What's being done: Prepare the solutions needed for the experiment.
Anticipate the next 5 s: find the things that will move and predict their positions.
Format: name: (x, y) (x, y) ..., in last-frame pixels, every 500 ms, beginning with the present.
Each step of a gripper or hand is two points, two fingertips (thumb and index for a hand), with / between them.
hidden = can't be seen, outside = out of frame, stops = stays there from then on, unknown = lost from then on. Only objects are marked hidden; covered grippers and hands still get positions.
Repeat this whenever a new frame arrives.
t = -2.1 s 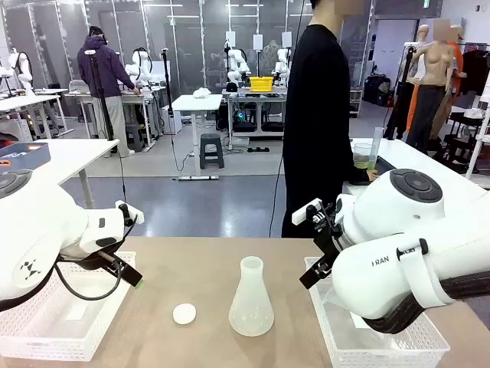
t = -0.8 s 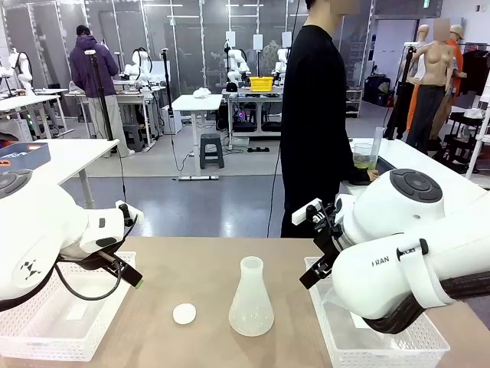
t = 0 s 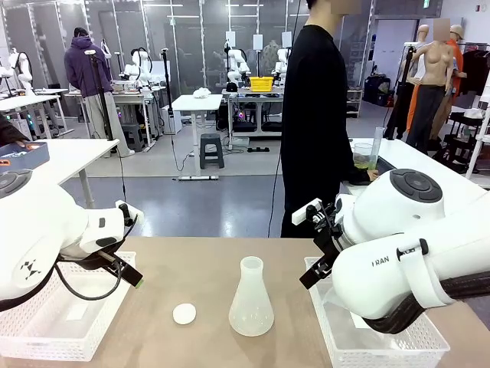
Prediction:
plastic graduated cylinder: (375, 151) (375, 151) (375, 151) (375, 151) (375, 151) (373, 150) (347, 146) (304, 147) (245, 153) (210, 158) (208, 173)
clear plastic beaker with handle: (362, 156) (362, 156) (362, 156) (362, 156) (362, 156) (362, 155) (356, 152) (333, 155) (287, 166) (250, 168) (252, 185)
hand on the left: (375, 172)/(379, 177) outside outside outside outside outside outside (306, 156)/(308, 162) (248, 163)/(249, 169) (215, 165)/(214, 174) (214, 181)/(211, 191)
hand on the right: outside outside outside (355, 143)/(357, 147) (357, 143)/(355, 148) (355, 143)/(355, 148) (350, 139)/(353, 143) (330, 140)/(336, 144) (291, 149)/(296, 155) (255, 149)/(261, 157) (260, 166)/(266, 173)
robot's left gripper: (137, 283)/(114, 266) (144, 263)/(119, 248) (144, 256)/(120, 238) (147, 257)/(123, 242) (146, 243)/(126, 244) (152, 247)/(132, 245) (142, 239)/(122, 237) (129, 232)/(115, 239) (123, 222)/(118, 240) (121, 220)/(121, 243) (111, 208)/(118, 233)
robot's right gripper: (332, 264)/(307, 284) (339, 245)/(310, 260) (332, 225)/(301, 239) (332, 229)/(299, 240) (316, 232)/(289, 221) (313, 234)/(286, 223) (311, 231)/(286, 215) (301, 233)/(282, 212) (296, 228)/(283, 203) (289, 223)/(284, 194) (287, 228)/(287, 197)

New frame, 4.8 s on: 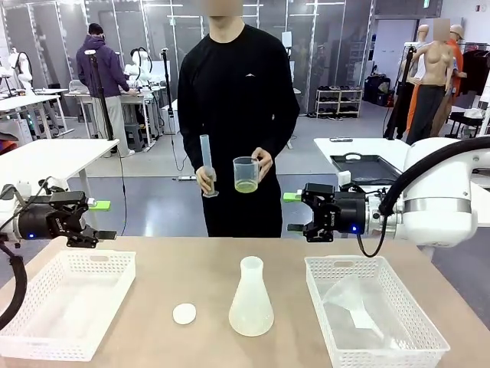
plastic graduated cylinder: (207, 166) (209, 183) (203, 198) (199, 204) (196, 205) (196, 205) (202, 206) (200, 206) (196, 207) (193, 207) (192, 207)
clear plastic beaker with handle: (247, 175) (260, 200) (271, 219) (269, 216) (264, 214) (263, 211) (266, 211) (261, 213) (255, 215) (249, 217) (247, 218)
hand on the left: (213, 173)/(211, 182) (215, 192)/(211, 204) (211, 207)/(206, 221) (206, 215)/(203, 225) (203, 215)/(200, 225) (203, 215)/(201, 225) (208, 216)/(208, 227) (207, 216)/(206, 227) (204, 217)/(202, 227) (200, 217)/(198, 228) (200, 217)/(197, 228)
hand on the right: (253, 156)/(260, 163) (269, 179)/(276, 189) (279, 194)/(286, 200) (276, 191)/(283, 197) (269, 189)/(277, 194) (268, 186)/(276, 191) (270, 186)/(278, 191) (266, 187)/(275, 193) (260, 189)/(270, 196) (255, 191)/(265, 199) (253, 191)/(264, 199)
robot's right gripper: (288, 226)/(285, 197) (288, 228)/(288, 196) (285, 234)/(281, 206) (302, 255)/(282, 251) (325, 246)/(304, 254) (324, 249)/(306, 260) (338, 250)/(347, 268) (344, 250)/(356, 265) (344, 254)/(358, 270) (338, 267)/(355, 282) (341, 280)/(359, 293)

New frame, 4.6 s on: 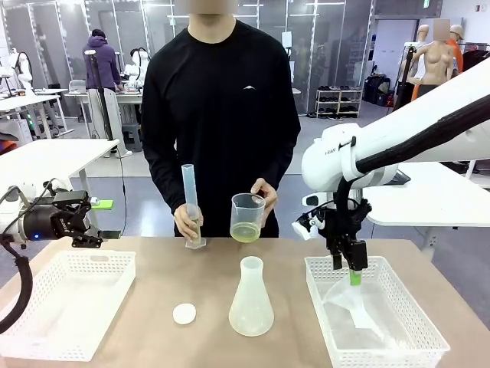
translucent plastic funnel: (351, 302) (351, 302) (351, 302) (351, 302) (351, 301) (350, 295) (350, 254) (351, 227) (353, 219) (355, 211) (332, 204)
robot's right gripper: (339, 270)/(356, 284) (341, 281)/(360, 293) (344, 281)/(359, 290) (350, 287)/(357, 290) (359, 287)/(360, 287) (357, 282)/(358, 282) (352, 246)/(353, 247) (358, 211)/(359, 212) (365, 204)/(366, 205) (364, 206)/(365, 207) (348, 206)/(349, 207)

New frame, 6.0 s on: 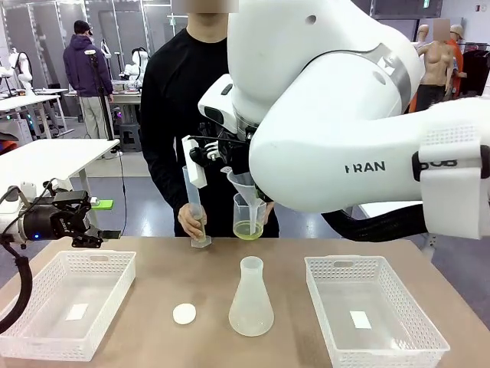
translucent plastic funnel: (250, 192) (250, 192) (250, 198) (250, 212) (250, 227) (250, 239) (250, 250) (250, 254) stops
robot's right gripper: (260, 192)/(261, 194) (259, 192)/(259, 194) (261, 197)/(261, 199) (261, 213)/(262, 215) (257, 227)/(258, 229) (258, 240)/(258, 242) (258, 252)/(258, 254) (255, 250)/(258, 262) (252, 238)/(258, 271) (254, 234)/(262, 274) (254, 234)/(262, 273)

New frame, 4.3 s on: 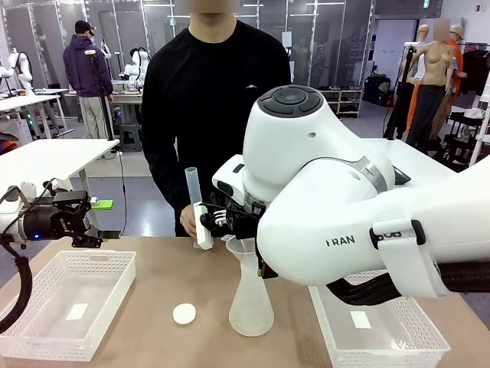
plastic graduated cylinder: (197, 209) (196, 209) (194, 211) (189, 213) (185, 210) (196, 205) (200, 208) (202, 211) (204, 211) stops
clear plastic beaker with handle: hidden hidden hidden (269, 214) (275, 205) (278, 201) (280, 206) (281, 208) (283, 209) stops
hand on the left: (204, 216)/(202, 228) (203, 216)/(200, 228) (201, 216)/(198, 228) (195, 216)/(190, 228) (188, 210)/(183, 223) (190, 199)/(186, 216) (192, 197)/(188, 218) (193, 198)/(188, 219) (194, 196)/(189, 218) (195, 194)/(189, 216) (196, 191)/(190, 214)
hand on the right: outside outside outside outside (281, 176)/(289, 180) (281, 171)/(289, 177) (277, 176)/(286, 181) (272, 181)/(281, 184) (268, 184)/(278, 186) (266, 187)/(275, 188) (264, 190)/(272, 190)
robot's right gripper: (254, 237)/(262, 273) (254, 234)/(262, 273) (254, 234)/(262, 273) (251, 201)/(259, 242) (299, 204)/(293, 241) (345, 225)/(324, 248) (340, 226)/(321, 253) (342, 237)/(325, 243) (355, 241)/(345, 221) (343, 245)/(345, 217) (342, 255)/(342, 222)

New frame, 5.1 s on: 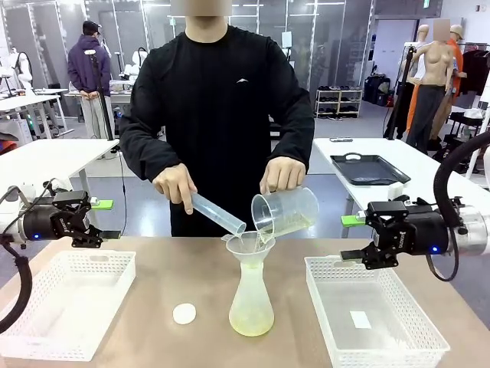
plastic graduated cylinder: (207, 208) (208, 208) (209, 208) (207, 204) (201, 203) (193, 205) (202, 204) (210, 202) (254, 197) (315, 228) (333, 259)
clear plastic beaker with handle: (285, 212) (283, 211) (281, 209) (281, 202) (279, 203) (273, 220) (280, 216) (287, 211) (330, 220) (368, 258) (367, 276)
hand on the left: (196, 191)/(190, 213) (198, 190)/(191, 212) (199, 189)/(192, 212) (199, 189)/(192, 213) (198, 197)/(193, 218) (195, 215)/(197, 228) (204, 213)/(206, 225) (212, 210)/(215, 221) (261, 203)/(265, 216) (316, 231)/(322, 239) (332, 258)/(336, 268)
hand on the right: (263, 191)/(272, 190) (258, 191)/(268, 189) (252, 192)/(263, 188) (266, 175)/(276, 178) (277, 171)/(286, 179) (279, 195)/(286, 200) (284, 191)/(292, 196) (290, 186)/(298, 191) (328, 194)/(338, 197) (372, 232)/(385, 237) (374, 248)/(389, 255)
robot's right gripper: (342, 256)/(342, 223) (341, 261)/(343, 226) (342, 260)/(343, 226) (342, 260)/(343, 226) (342, 260)/(343, 226) (342, 260)/(343, 226) (342, 259)/(341, 226) (334, 235)/(318, 204) (334, 229)/(308, 199) (334, 229)/(309, 199) (327, 232)/(301, 203)

